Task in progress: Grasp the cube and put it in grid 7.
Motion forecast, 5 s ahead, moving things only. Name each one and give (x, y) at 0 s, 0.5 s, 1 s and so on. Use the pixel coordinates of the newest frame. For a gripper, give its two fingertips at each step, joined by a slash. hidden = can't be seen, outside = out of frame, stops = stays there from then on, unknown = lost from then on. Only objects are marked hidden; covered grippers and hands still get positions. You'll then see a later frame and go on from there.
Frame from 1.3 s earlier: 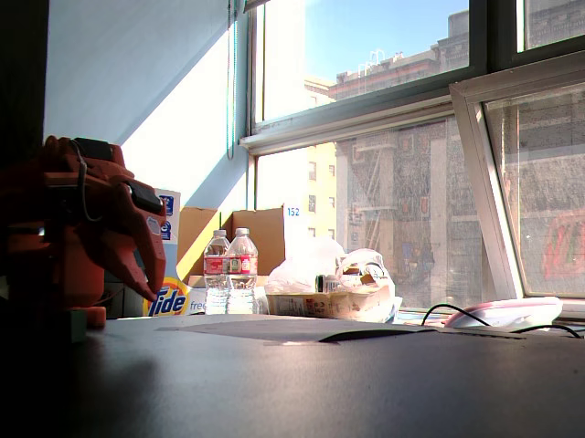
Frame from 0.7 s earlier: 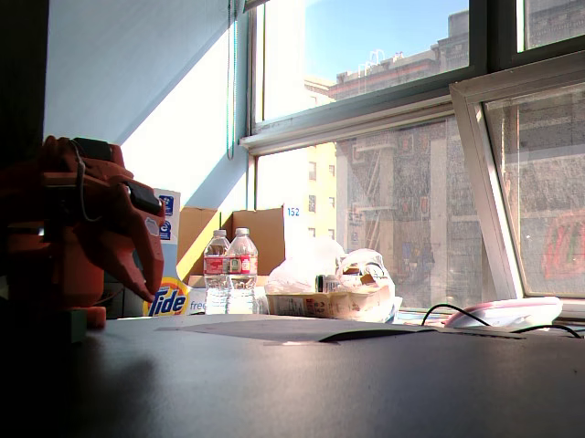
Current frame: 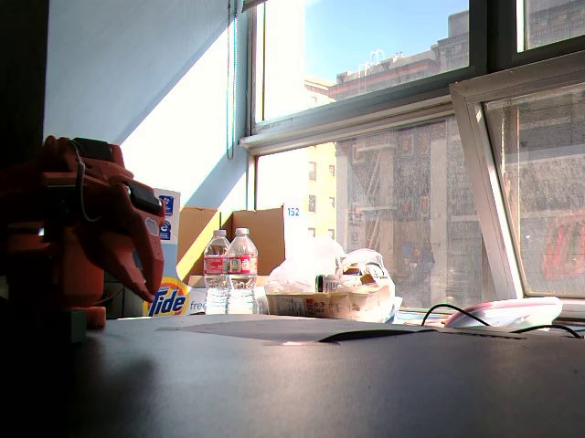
green cube: (66, 327) (66, 327) (66, 327) (66, 327) (66, 327) (66, 327) (66, 327) (66, 326) (181, 265) (299, 238) (304, 282)
orange robot gripper: (151, 302)/(155, 295) (151, 302)/(155, 295) (142, 253)/(153, 239) (112, 197)/(139, 176) (37, 253)/(94, 245) (35, 326)/(92, 323) (45, 324)/(81, 318) (47, 323)/(79, 317) (163, 263)/(193, 254) (288, 234)/(304, 229) (297, 277)/(309, 274)

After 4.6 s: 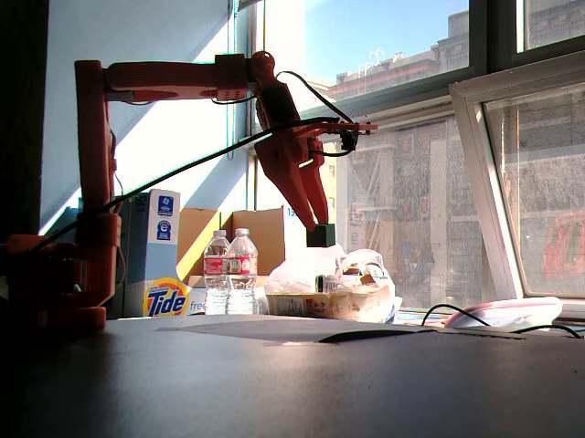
green cube: (321, 235) (300, 294) (306, 312) (313, 312) stops
orange robot gripper: (312, 230)/(324, 226) (293, 288)/(305, 286) (298, 307)/(310, 302) (293, 297)/(310, 291) (299, 176)/(325, 164) (162, 190)/(169, 181) (119, 267)/(123, 260) (123, 295)/(127, 288) (127, 304)/(131, 297) stops

